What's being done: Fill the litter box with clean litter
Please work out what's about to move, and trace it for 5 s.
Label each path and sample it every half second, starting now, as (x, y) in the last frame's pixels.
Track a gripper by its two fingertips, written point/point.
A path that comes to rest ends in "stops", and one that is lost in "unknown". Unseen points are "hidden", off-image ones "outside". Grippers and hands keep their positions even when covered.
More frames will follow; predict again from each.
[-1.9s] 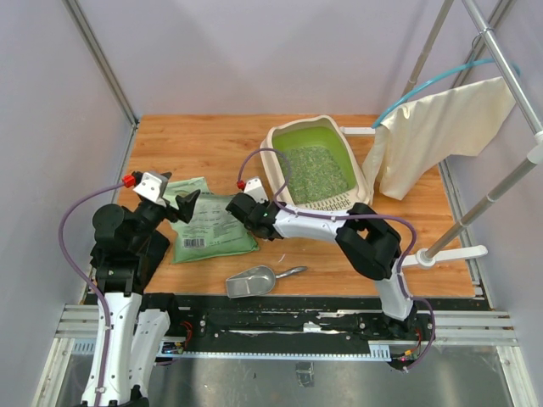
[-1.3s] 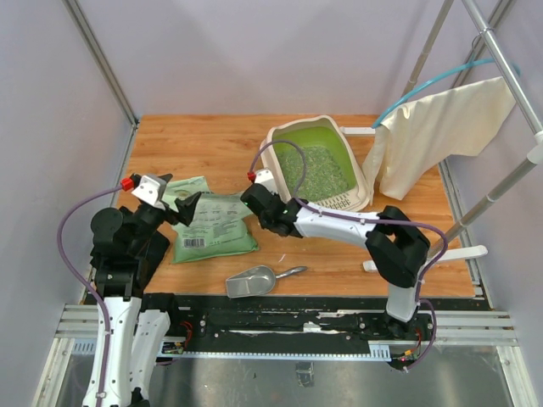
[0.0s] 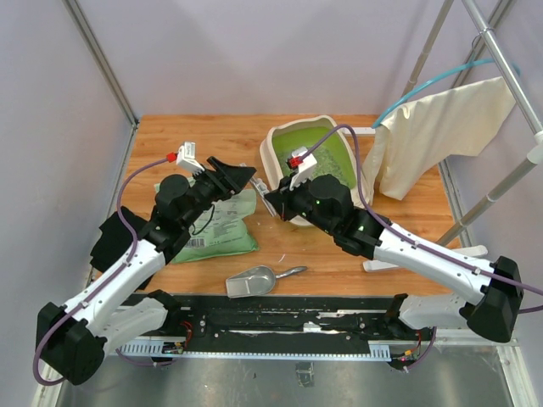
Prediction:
piano-patterned bag clip: (260, 191) (252, 187) (246, 187) (246, 188) (247, 191) (258, 193) (275, 188) (278, 188) (273, 192) stops
robot's left gripper: (243, 172)/(253, 167) (244, 165)/(246, 164) (234, 166)/(237, 164) (234, 168)/(237, 166) (234, 168)/(237, 166) (210, 162)/(237, 157) (194, 139)/(220, 141) (200, 190)/(222, 193) (199, 206)/(220, 210) (195, 160)/(219, 164) (206, 177)/(225, 179)
robot's right gripper: (266, 194)/(267, 194) (261, 200)/(272, 193) (247, 191)/(269, 175) (241, 199)/(255, 188) (243, 193)/(250, 188) (265, 180)/(267, 180) (282, 185)/(284, 185) (284, 188)/(286, 187) (279, 192)/(280, 191) stops

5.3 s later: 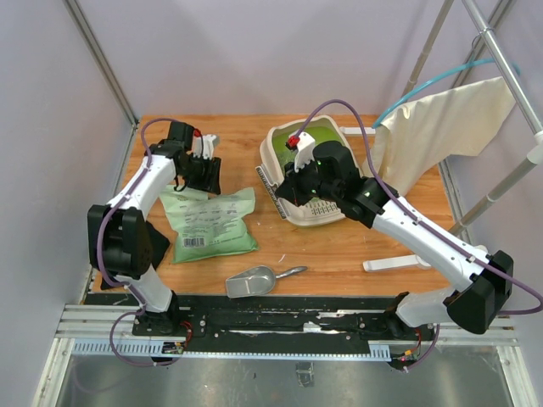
green litter bag: (208, 221) (210, 226) (210, 228) (211, 231) (212, 235) (213, 239) stops
piano-patterned bag clip: (272, 192) (272, 192) (272, 192) (271, 191) (265, 196) (260, 210) (256, 220) (255, 218) (237, 199) (220, 184) (223, 200)
robot's left gripper: (207, 190)/(220, 192) (207, 201)/(224, 206) (208, 202)/(225, 208) (219, 207)/(224, 209) (217, 211)/(217, 211) (218, 217)/(218, 217) stops
robot's right gripper: (278, 191)/(279, 190) (278, 191)/(279, 190) (278, 191)/(279, 190) (277, 190)/(278, 189) (270, 196)/(271, 195) (262, 213)/(262, 211) (257, 218)/(258, 216) (257, 217)/(257, 215) (253, 194)/(254, 193) (223, 186)/(224, 185) (222, 196)/(223, 195)

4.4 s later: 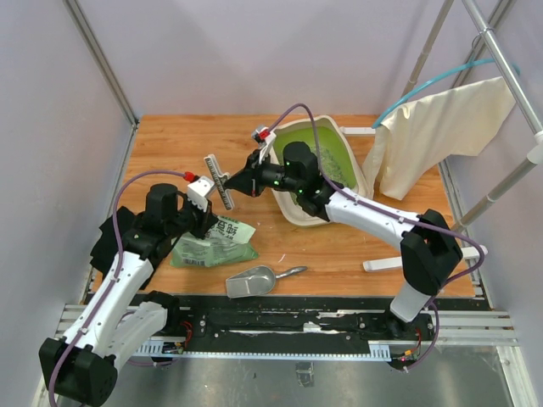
piano-patterned bag clip: (220, 181) (222, 198) (228, 211) (239, 219) (240, 223) (239, 222) (239, 222) (239, 223) (239, 221) (240, 217) (241, 214)
robot's left gripper: (218, 218)/(218, 218) (218, 218)/(218, 218) (218, 218)/(218, 218) (216, 218)/(217, 219) (191, 202)/(218, 211) (175, 212)/(199, 195) (167, 210)/(190, 191) (154, 211)/(176, 191) (156, 217)/(176, 196) (159, 210)/(170, 197) (157, 218)/(174, 198)
robot's right gripper: (226, 183)/(227, 182) (222, 194)/(223, 193) (232, 210)/(233, 208) (243, 224)/(244, 223) (243, 223)/(243, 222) (241, 222)/(242, 221) (241, 222)/(242, 221) (242, 223)/(242, 222) (240, 222)/(241, 221) (239, 230)/(244, 222) (237, 220)/(243, 212)

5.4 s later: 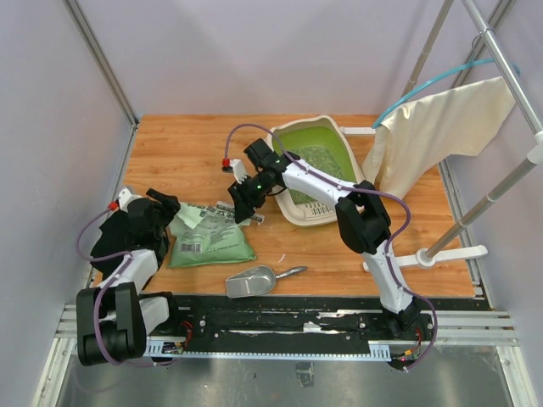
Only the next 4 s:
piano-patterned bag clip: (240, 211) (244, 217) (245, 223) (243, 225) (239, 224) (235, 224) (237, 220) stops
robot's left gripper: (162, 210)/(173, 196) (184, 199)/(185, 199) (181, 200)/(182, 199) (182, 200)/(183, 200) (179, 202)/(179, 201) (175, 205)/(176, 204) (147, 194)/(169, 182) (147, 162)/(174, 155) (121, 162)/(159, 163)
robot's right gripper: (237, 222)/(242, 215) (241, 216)/(246, 210) (246, 219)/(250, 214) (245, 222)/(247, 219) (239, 219)/(241, 217) (234, 226)/(239, 222) (242, 210)/(253, 200) (280, 179)/(305, 156) (316, 180)/(349, 163)

